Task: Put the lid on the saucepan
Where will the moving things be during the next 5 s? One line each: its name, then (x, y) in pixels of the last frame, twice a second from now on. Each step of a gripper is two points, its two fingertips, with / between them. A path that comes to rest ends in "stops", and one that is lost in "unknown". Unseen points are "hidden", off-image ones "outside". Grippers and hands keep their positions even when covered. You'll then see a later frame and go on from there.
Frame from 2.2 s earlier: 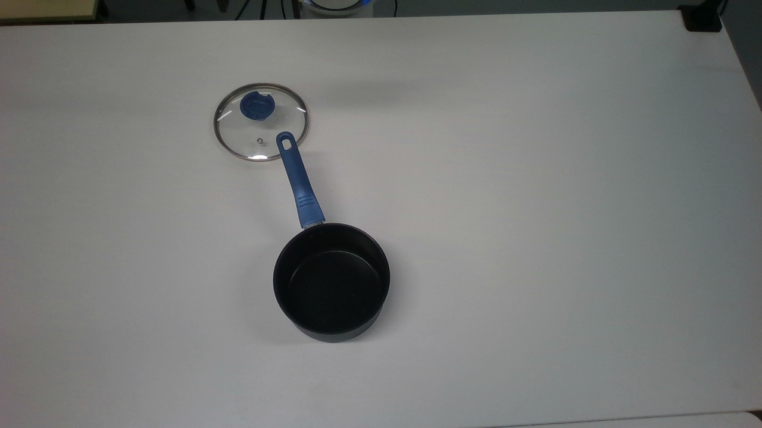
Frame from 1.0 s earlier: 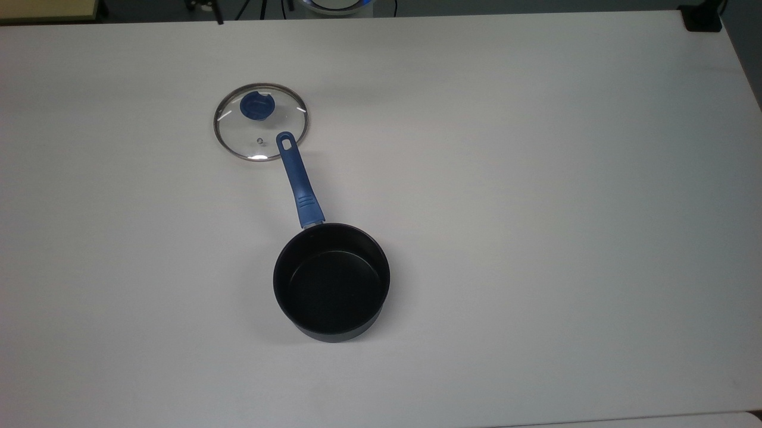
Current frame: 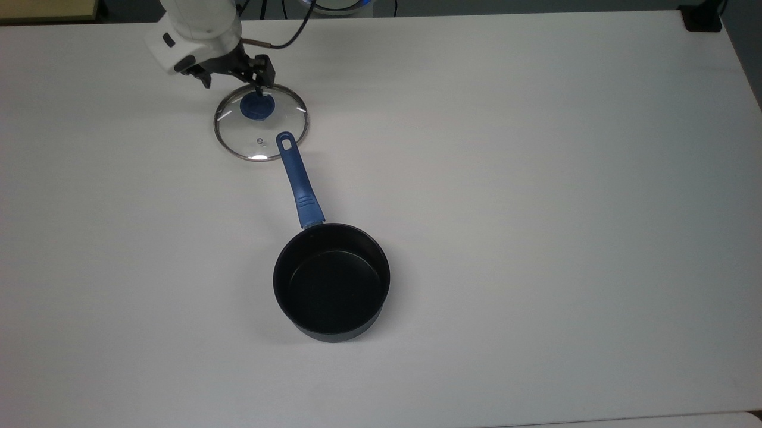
glass lid with blue knob: (261, 121) (261, 121) (262, 122) (270, 119) (261, 104) (257, 103) (263, 115) stops
black saucepan with blue handle: (327, 269) (327, 269) (327, 269) (327, 269) (325, 274) (298, 277) (260, 278) stops
gripper: (211, 84)/(258, 91) (228, 89)/(273, 97) (238, 106)/(282, 116) (253, 110)/(283, 117) (252, 99)/(275, 104) (245, 103)/(273, 110) (246, 112)/(274, 118) stops

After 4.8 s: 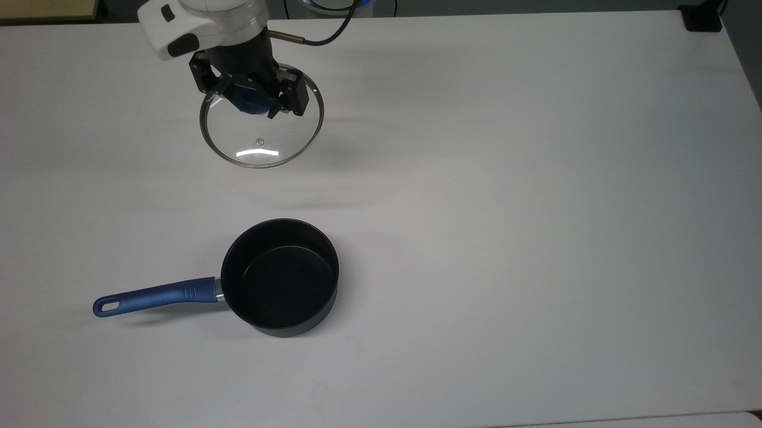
glass lid with blue knob: (262, 115) (261, 115) (257, 110) (249, 131) (245, 195) (254, 253) (264, 262) (274, 261) (278, 252) (272, 233) (272, 233)
black saucepan with blue handle: (260, 281) (260, 281) (260, 281) (260, 281) (260, 281) (260, 281) (260, 280) (260, 274) (261, 264) (257, 254) (257, 254)
gripper: (246, 112)/(273, 118) (245, 112)/(273, 118) (244, 107)/(270, 113) (233, 125)/(259, 131) (231, 193)/(257, 203) (239, 245)/(264, 257) (250, 253)/(276, 264) (260, 254)/(292, 269) (245, 240)/(297, 265) (215, 98)/(269, 131) (204, 15)/(266, 43)

